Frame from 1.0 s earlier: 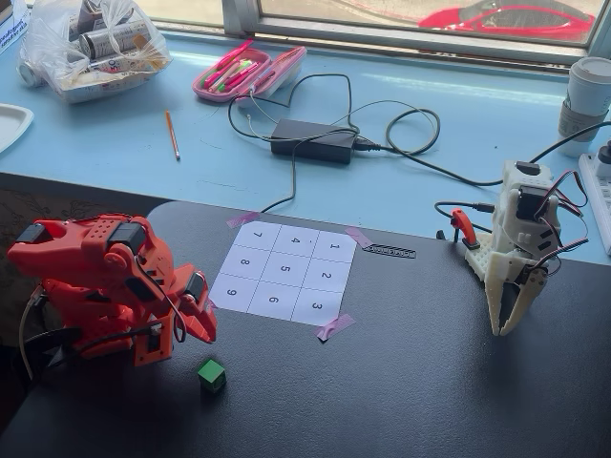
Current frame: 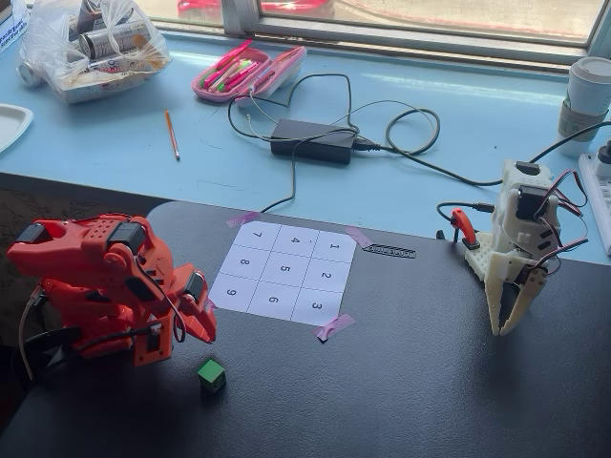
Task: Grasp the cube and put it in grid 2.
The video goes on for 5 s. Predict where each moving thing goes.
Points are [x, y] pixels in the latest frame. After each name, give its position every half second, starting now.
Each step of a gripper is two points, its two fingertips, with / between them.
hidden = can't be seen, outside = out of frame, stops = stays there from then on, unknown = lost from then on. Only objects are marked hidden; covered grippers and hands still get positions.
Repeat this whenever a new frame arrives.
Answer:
green cube: [212, 376] [212, 376] [212, 376] [212, 376] [212, 376] [212, 376] [208, 375] [219, 362] [278, 297] [320, 251] hidden
left gripper: [210, 343]/[215, 341] [209, 342]/[214, 339] [204, 337]/[231, 332] [201, 340]/[245, 337] [191, 355]/[239, 368] [189, 367]/[236, 388] [196, 374]/[220, 388] [208, 364]/[226, 374] [269, 299]/[289, 305] [315, 247]/[337, 245] [320, 242]/[340, 237]

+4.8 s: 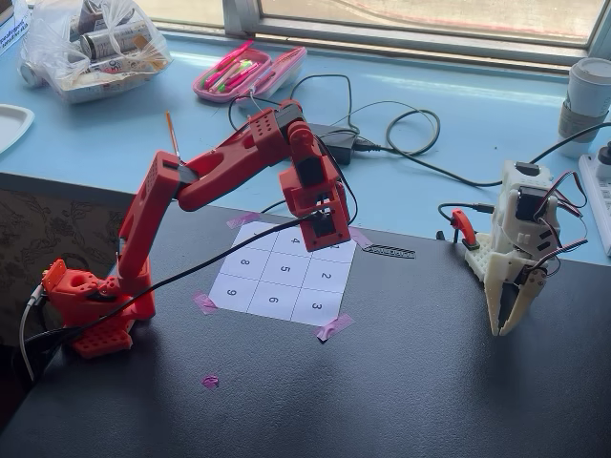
left gripper: [322, 235]/[342, 229] [316, 252]/[338, 250] [314, 269]/[335, 268] [309, 275]/[343, 267] [282, 269]/[319, 255] [248, 260]/[285, 242] [231, 295]/[254, 284] [214, 331]/[222, 326] [212, 340]/[216, 337] stops

